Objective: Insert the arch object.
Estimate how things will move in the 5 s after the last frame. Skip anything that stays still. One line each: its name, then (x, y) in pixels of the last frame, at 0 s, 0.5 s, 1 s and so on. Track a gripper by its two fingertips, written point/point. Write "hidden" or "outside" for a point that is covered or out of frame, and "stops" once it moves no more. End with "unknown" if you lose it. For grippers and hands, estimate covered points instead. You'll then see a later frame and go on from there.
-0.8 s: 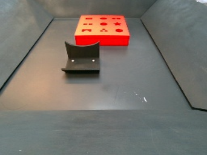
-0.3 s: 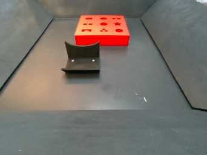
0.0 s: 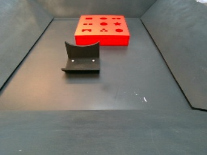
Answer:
blue arch peg: hidden hidden (89, 4) (84, 10) (81, 10) (82, 10) (84, 11) (84, 11) (80, 11) (81, 16) (90, 17)
robot gripper: outside outside outside (87, 7)/(80, 5) (83, 8)/(79, 6) (84, 8)/(81, 5) (85, 9)/(84, 6) (83, 10)/(84, 7) (79, 10)/(80, 7) (81, 15)/(82, 12) (89, 16)/(90, 13)

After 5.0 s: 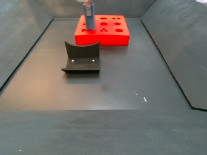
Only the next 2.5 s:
blue arch peg: (90, 17) (88, 17) (86, 18) (85, 18) (86, 22) (86, 29)
robot gripper: (89, 16)/(90, 13) (88, 16)/(88, 14) (85, 17)/(86, 14) (85, 17)/(85, 15) (86, 22)/(87, 19) (85, 29)/(86, 27)

